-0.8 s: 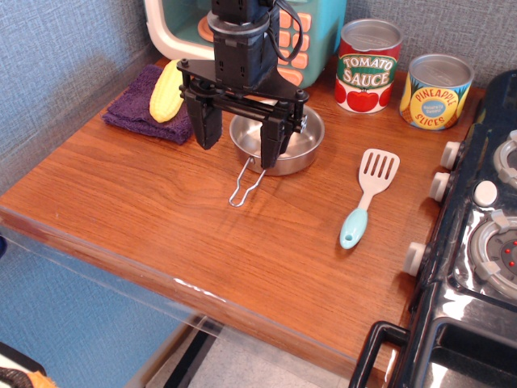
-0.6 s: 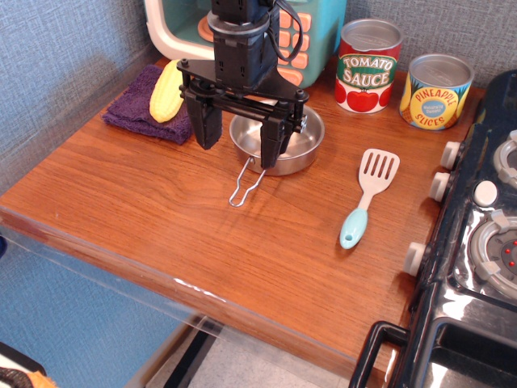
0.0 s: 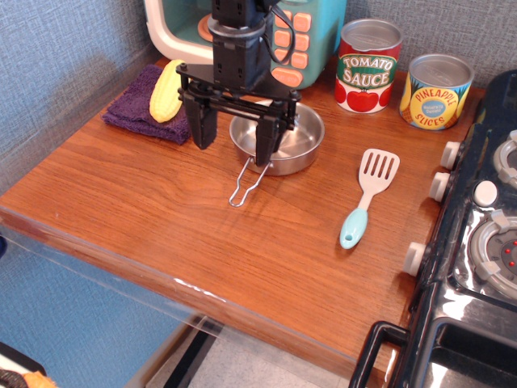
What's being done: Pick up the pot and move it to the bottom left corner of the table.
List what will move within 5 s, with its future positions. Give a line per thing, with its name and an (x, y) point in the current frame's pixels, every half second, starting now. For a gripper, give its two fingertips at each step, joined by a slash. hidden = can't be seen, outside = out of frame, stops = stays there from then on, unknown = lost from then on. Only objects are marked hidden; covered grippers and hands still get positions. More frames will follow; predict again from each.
small steel pot with wire handle: (275, 140) (275, 140) (275, 140) (282, 137) (294, 134) (297, 114) (208, 113) (114, 128) (100, 167) (103, 175) (103, 176)
black robot gripper: (203, 147)/(263, 165) (224, 106)/(273, 122) (233, 109)/(274, 126) (245, 117)/(270, 128) (247, 124)/(263, 130) (242, 111)/(255, 116) (154, 116)/(167, 120) (62, 133)/(75, 138) (46, 164)/(59, 170) (50, 171)/(66, 177) (67, 146)/(95, 156)

